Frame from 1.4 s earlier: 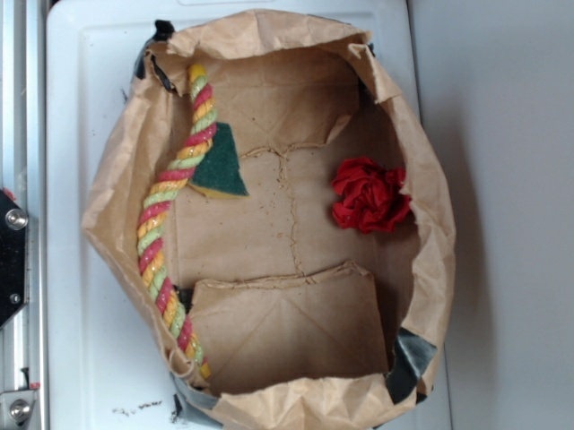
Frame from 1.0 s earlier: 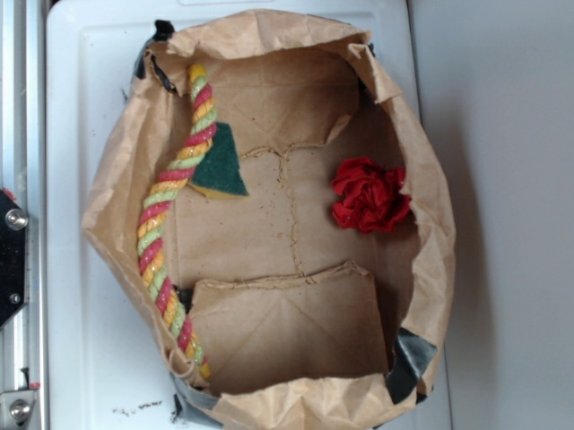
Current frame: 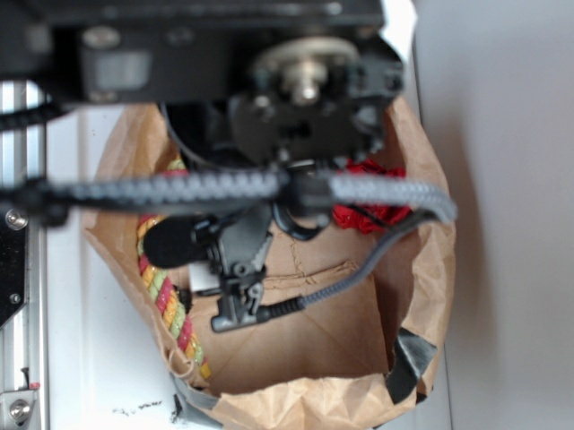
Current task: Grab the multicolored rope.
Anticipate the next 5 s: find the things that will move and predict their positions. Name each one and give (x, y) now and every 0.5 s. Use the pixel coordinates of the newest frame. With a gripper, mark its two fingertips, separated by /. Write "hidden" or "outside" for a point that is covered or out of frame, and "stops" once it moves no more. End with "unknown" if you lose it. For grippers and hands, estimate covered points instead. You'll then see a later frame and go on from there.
black robot gripper: (206, 197)/(283, 193) (223, 186)/(294, 187) (240, 175)/(305, 181) (253, 170)/(316, 181) (250, 170)/(312, 182) (226, 174)/(286, 187) (224, 175)/(283, 188) (280, 175)/(339, 190) (291, 175)/(350, 191) (294, 180)/(353, 198) (280, 186)/(339, 201)

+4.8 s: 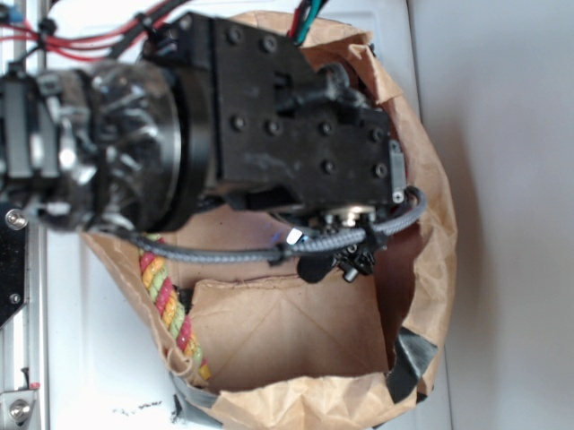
multicolored twisted rope: (160, 218) (160, 218) (160, 218) (160, 218) (160, 218) (161, 219) (163, 219) (170, 216) (178, 210) (179, 206) (164, 211)
green and yellow sponge: hidden hidden hidden (217, 164) (217, 164) (217, 164) (219, 163) (224, 161) (230, 158) (234, 158) (217, 168)
black robot gripper: (296, 184)/(354, 202) (257, 191)/(316, 200) (217, 198)/(277, 198) (178, 205)/(239, 196) (164, 211)/(224, 197) (157, 216)/(216, 199) (161, 210)/(212, 196) (169, 194)/(211, 186) (179, 175)/(215, 171) (186, 161)/(219, 158) (167, 169)/(200, 166)

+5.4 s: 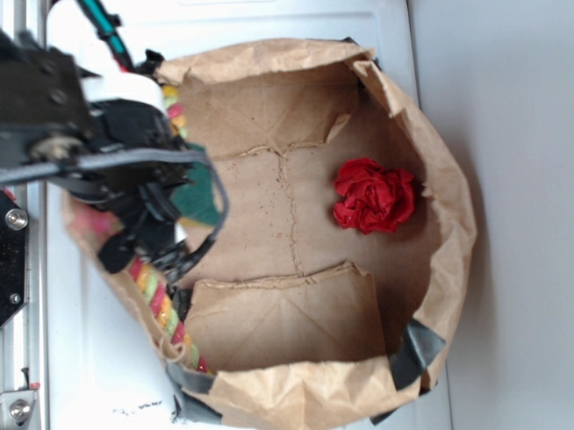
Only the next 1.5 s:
multicolored twisted rope: (143, 219) (147, 202) (151, 184) (154, 170)
green and yellow sponge: (188, 188) (201, 180) (213, 173) (222, 167)
black robot gripper: (140, 189)/(174, 184) (148, 179)/(185, 174) (157, 169)/(196, 165) (163, 161)/(205, 158)

